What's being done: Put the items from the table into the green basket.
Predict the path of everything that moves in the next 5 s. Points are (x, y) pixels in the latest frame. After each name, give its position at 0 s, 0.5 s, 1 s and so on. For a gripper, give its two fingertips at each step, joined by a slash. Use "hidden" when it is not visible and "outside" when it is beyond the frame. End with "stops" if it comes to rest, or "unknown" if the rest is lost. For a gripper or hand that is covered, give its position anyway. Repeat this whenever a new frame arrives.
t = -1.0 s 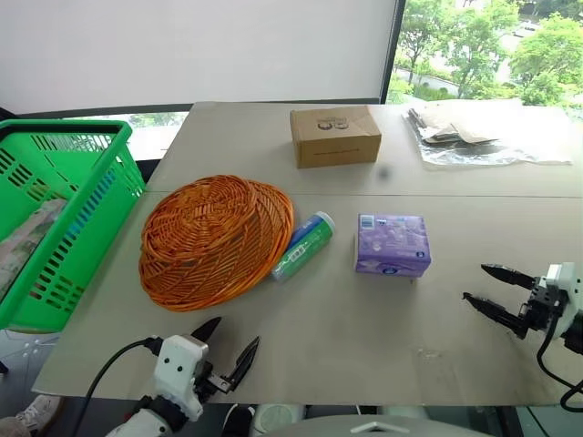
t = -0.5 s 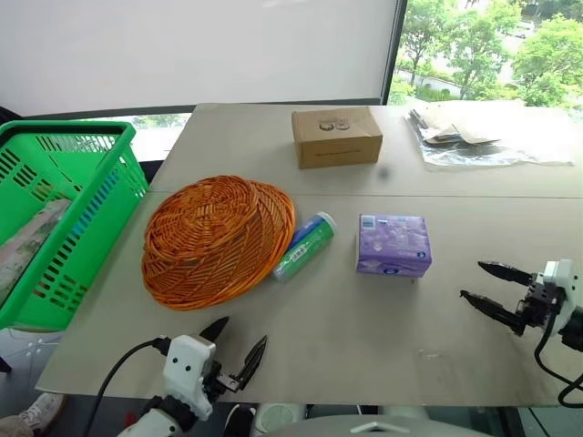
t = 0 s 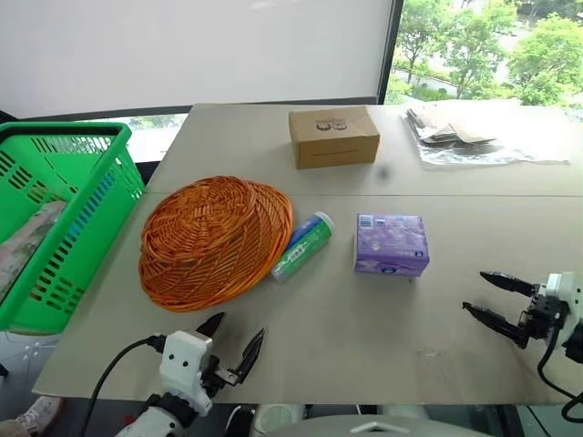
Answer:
orange wicker basket: (215, 242) (210, 245) (206, 238) (201, 230) (197, 170) (194, 19) (199, 93) (141, 177) (168, 161) (166, 166) (167, 170)
green cylindrical pack: (302, 246) (297, 247) (296, 247) (295, 247) (293, 244) (293, 244) (291, 244) (285, 246) (283, 245) (275, 210) (236, 146)
purple tissue pack: (391, 245) (386, 244) (387, 245) (389, 246) (390, 246) (391, 249) (390, 249) (377, 246) stops
left gripper: (225, 311)/(264, 328) (189, 310)/(239, 325) (174, 290)/(207, 302) (159, 269)/(176, 280) (144, 198)/(158, 209) (143, 53)/(165, 63) (188, 118)/(236, 132) (258, 238)/(300, 261) (258, 252)/(286, 275) (251, 222)/(277, 239) (215, 171)/(246, 178)
right gripper: (480, 273)/(462, 304) (455, 272)/(460, 317) (452, 260)/(456, 305) (448, 248)/(452, 293) (451, 218)/(452, 261) (446, 200)/(442, 239) (451, 200)/(441, 239) (455, 199)/(444, 237) (455, 201)/(444, 239) (447, 212)/(439, 254) (428, 195)/(424, 243)

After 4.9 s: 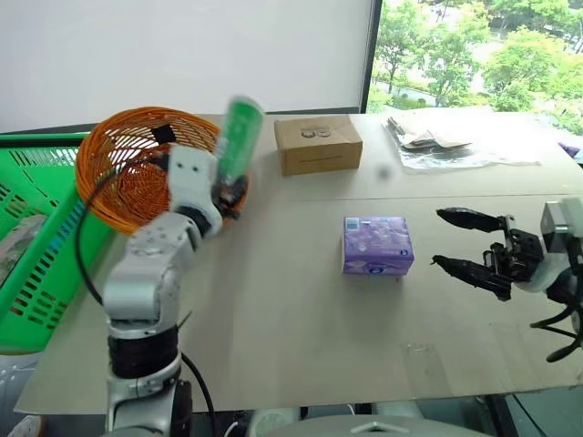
orange wicker basket: (160, 172) (195, 162) (238, 150) (238, 150) (233, 154) (202, 167) (171, 180) (157, 186) (154, 182) (182, 171) (196, 168)
purple tissue pack: (377, 246) (397, 250) (424, 261) (424, 261) (420, 260) (399, 253) (377, 246) (367, 239) (281, 137) (77, 82) (70, 153)
left gripper: (215, 171)/(246, 178) outside outside outside (31, 126)/(78, 128) (176, 167)/(205, 183) (321, 208)/(331, 238) (380, 222)/(382, 254) (270, 118)/(297, 141) (53, 70)/(100, 93) (23, 82)/(66, 102)
right gripper: (436, 211)/(433, 259) (393, 130)/(390, 182) (376, 118)/(369, 170) (375, 133)/(363, 182) (384, 152)/(368, 197) (415, 191)/(396, 231) (445, 229)/(423, 266) (460, 246)/(438, 280) (428, 189)/(410, 230) (385, 136)/(374, 187) (379, 141)/(371, 193)

